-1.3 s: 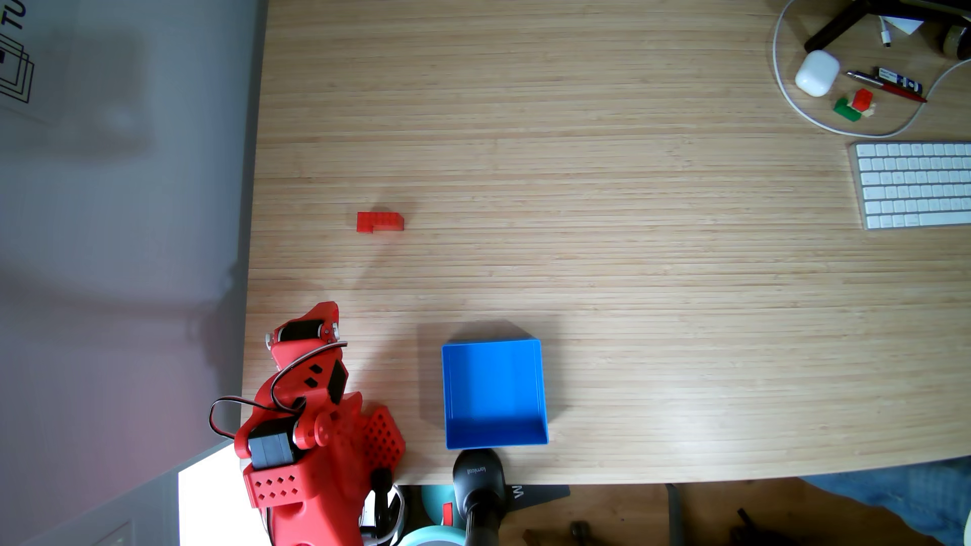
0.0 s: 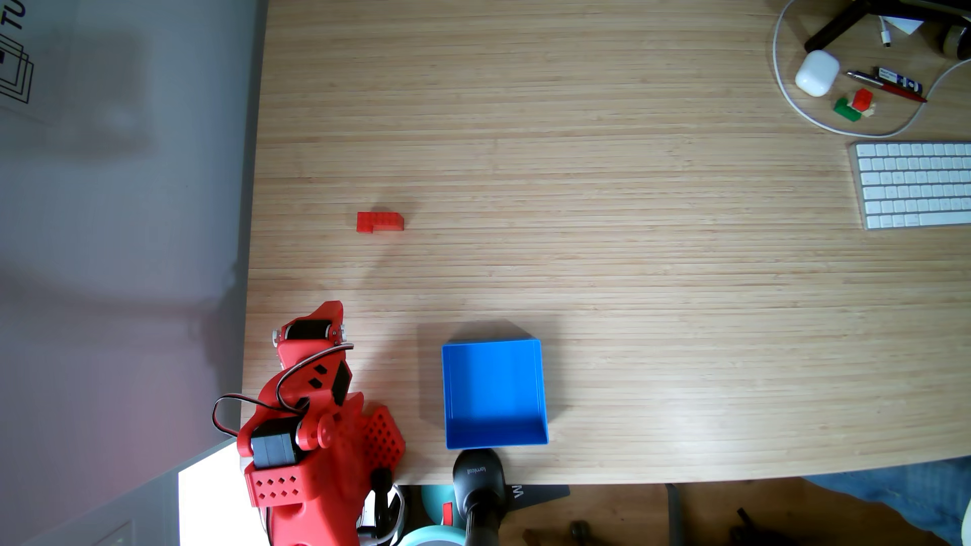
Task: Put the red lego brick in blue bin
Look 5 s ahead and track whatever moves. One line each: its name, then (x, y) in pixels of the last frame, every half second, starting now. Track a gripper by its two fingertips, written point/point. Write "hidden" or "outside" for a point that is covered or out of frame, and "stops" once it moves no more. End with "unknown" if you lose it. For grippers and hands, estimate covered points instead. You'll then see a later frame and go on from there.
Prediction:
red robot gripper: (338, 303)/(337, 311) (340, 281)/(337, 297) (343, 258)/(337, 284) (347, 236)/(339, 270) (359, 219)/(351, 256) (371, 205)/(364, 243) (378, 209)/(374, 237) (385, 218)/(382, 236) (409, 240)/(404, 257) (432, 263)/(427, 278) (468, 316)/(462, 331)

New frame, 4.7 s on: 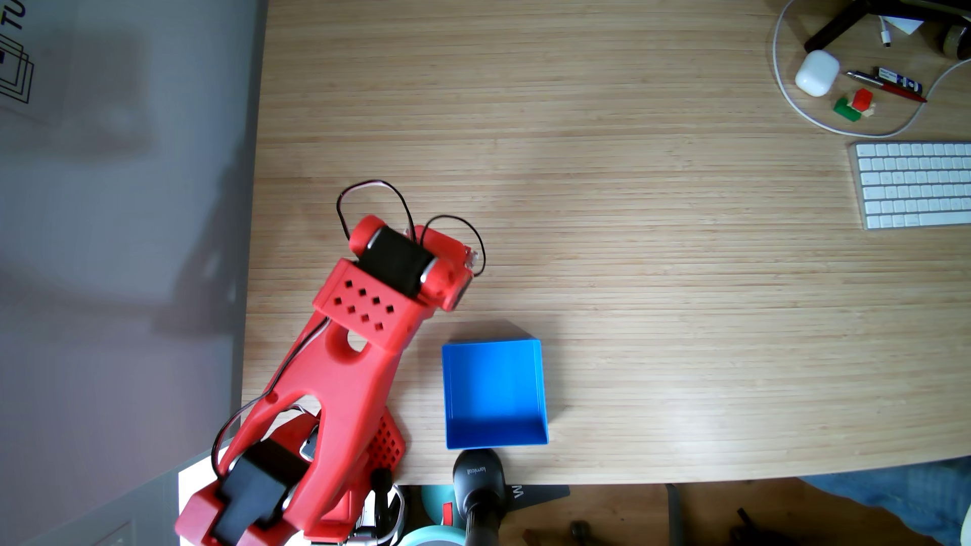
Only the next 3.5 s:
red robot gripper: (442, 271)/(435, 287) (485, 346)/(479, 361) (495, 387)/(489, 402) (492, 382)/(487, 397) (494, 369)/(483, 395) (495, 376)/(482, 408) (434, 332)/(423, 360) (373, 285)/(364, 309)

